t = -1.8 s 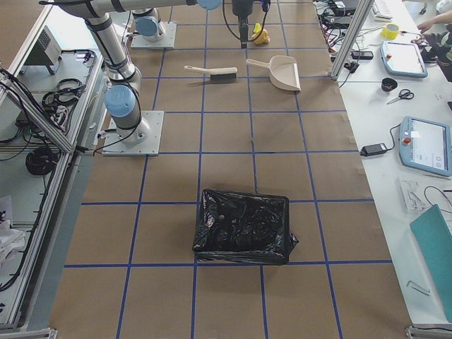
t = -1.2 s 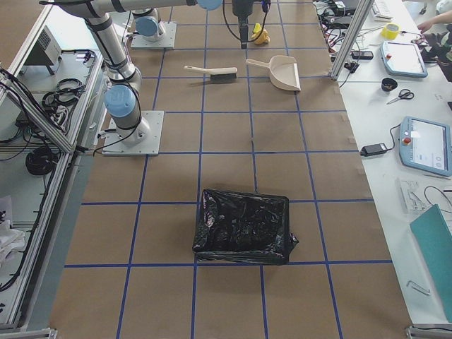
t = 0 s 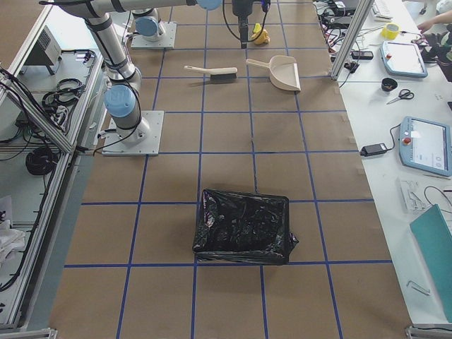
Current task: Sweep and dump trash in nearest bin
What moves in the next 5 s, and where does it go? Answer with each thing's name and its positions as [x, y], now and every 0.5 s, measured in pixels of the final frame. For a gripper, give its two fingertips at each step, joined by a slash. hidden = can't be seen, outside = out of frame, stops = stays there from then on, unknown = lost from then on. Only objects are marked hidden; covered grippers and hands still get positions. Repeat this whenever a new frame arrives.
beige dustpan: [282, 72] [282, 72] [282, 72] [282, 72] [282, 72] [282, 72] [282, 72] [282, 72] [282, 72] [282, 70] [285, 60]
robot's left gripper: outside outside outside outside outside/[261, 7] [268, 20]/[266, 30] [267, 39]/[266, 49] [261, 53]/[261, 63] [257, 60]/[256, 69] [256, 63]/[256, 70] [256, 62]/[256, 66]
robot's right gripper: [243, 34]/[244, 48] [243, 34]/[244, 48] [232, 31]/[234, 45] [203, 36]/[207, 48] [190, 54]/[193, 65] [191, 65]/[193, 75] [191, 69]/[192, 75] [190, 69]/[190, 72] [191, 68]/[191, 71] stops

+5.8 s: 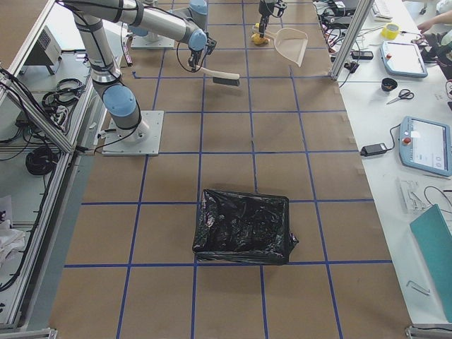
beige hand brush: [220, 76] [233, 68] [236, 59] [238, 49] [239, 44] [239, 44] [239, 43] [241, 42] [244, 40] [245, 38] [246, 34]
beige dustpan: [289, 44] [284, 23] [275, 16] [265, 10] [260, 5] [258, 3] [254, 3] [255, 5] [255, 7] stops
round orange bun: [259, 38] [259, 38] [257, 36] [255, 33] [254, 31] [254, 31] [254, 31] [254, 31] [254, 31] [256, 30] [258, 29]
robot's left gripper: [263, 24]/[261, 27] [263, 7]/[259, 9] outside/[253, 1] outside outside outside outside outside outside outside outside
robot's right gripper: [196, 68]/[194, 71] [208, 60]/[206, 62] [216, 46]/[214, 48] [218, 37]/[216, 39] [218, 36]/[216, 38] [218, 36]/[216, 38] [218, 36]/[216, 38] [221, 35]/[219, 37] [224, 33]/[221, 35] [227, 30]/[224, 32] [226, 28]/[224, 30]

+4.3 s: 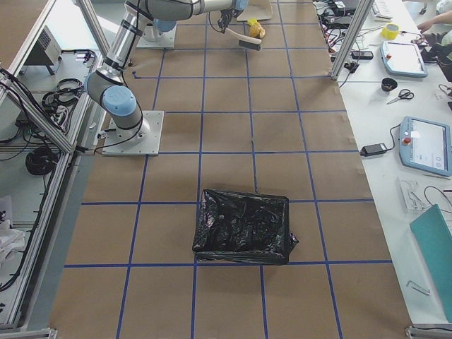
beige hand brush: [245, 40] [246, 36] [247, 32] [247, 28] [247, 23] [247, 18] [253, 23] [259, 28] [266, 33] [265, 27] [264, 21]
beige dustpan: [255, 8] [255, 9] [255, 10] [255, 10] [255, 10] [255, 10] [259, 10] [263, 10] stops
yellow sponge: [252, 22] [252, 23] [252, 24] [253, 25] [257, 26] [261, 28] [261, 27] [261, 27] [261, 27] [260, 24] [260, 21]
round orange bun: [254, 31] [257, 30] [260, 28] [264, 28] [269, 28] [275, 28] [275, 27] [275, 27] [275, 27] [275, 23] [276, 18]
small croissant: [261, 32] [263, 32] [265, 31] [269, 30] [274, 28] [280, 26] stops
robot's right gripper: [226, 31]/[224, 33] [227, 29]/[225, 31] [225, 26]/[223, 28] [224, 19]/[224, 22] [222, 17]/[223, 20] [223, 14]/[222, 18] [234, 19]/[233, 22] [247, 25]/[245, 27] [241, 26]/[240, 29] [238, 22]/[238, 25] [238, 20]/[239, 23]

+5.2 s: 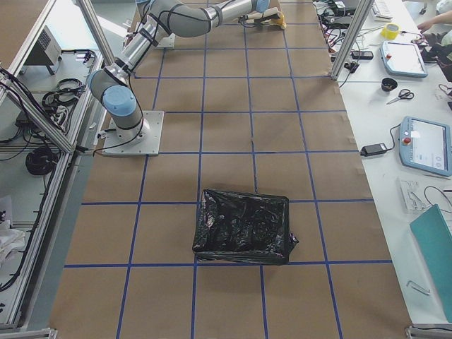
beige hand brush: [263, 18] [260, 12] [259, 4] [261, 9] [263, 17] [265, 23] [267, 26] [269, 25] [271, 24] [269, 20] [263, 12]
small croissant: [280, 23] [279, 24] [279, 24] [279, 24] [279, 24] [280, 24] [281, 24] [282, 25] [284, 25] [280, 25] [270, 25]
robot's right gripper: [238, 20]/[239, 23] [235, 15]/[236, 19] [232, 7]/[233, 11] [237, 11]/[237, 14] [243, 15]/[241, 18] [245, 16]/[243, 19] [243, 17]/[242, 21] [246, 18]/[246, 22] [246, 18]/[246, 22] [242, 17]/[242, 21] [234, 14]/[235, 18]

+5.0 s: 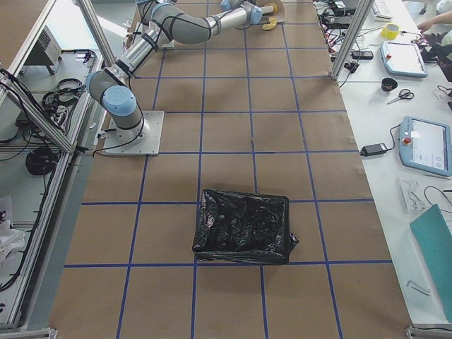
beige hand brush: [263, 12] [264, 10] [265, 8] [270, 15] [272, 22] [270, 24] [269, 19] [267, 15] [268, 16] [264, 25] [254, 41]
small croissant: [270, 25] [269, 25] [269, 25] [269, 26] [268, 26] [268, 25] hidden hidden hidden [270, 10] hidden
robot's right gripper: [235, 14]/[235, 18] [232, 5]/[233, 9] [237, 8]/[237, 12] [247, 17]/[247, 21] [250, 23]/[249, 26] [244, 22]/[244, 26] [237, 13]/[237, 17] [237, 11]/[237, 15] [243, 20]/[243, 24] [236, 32]/[236, 35] [226, 47]/[226, 50]

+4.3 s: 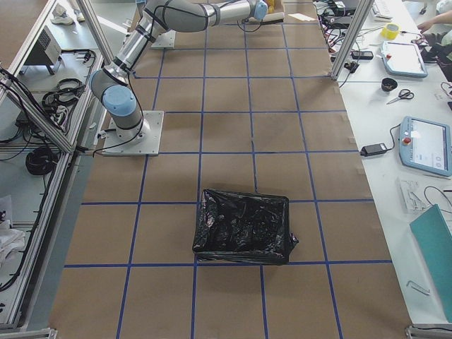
beige hand brush: [268, 18] [259, 34] [249, 50] [239, 65] [235, 67] [231, 68] [227, 69] [225, 69] [223, 69] stops
robot's right gripper: [240, 26]/[241, 30] [230, 40]/[230, 43] [220, 55]/[220, 58] [212, 64]/[212, 67] [207, 65]/[206, 68] [201, 64]/[201, 67] [201, 65]/[200, 68] [201, 64]/[201, 68] [202, 63]/[201, 69] [202, 62]/[202, 68] [209, 56]/[209, 62]

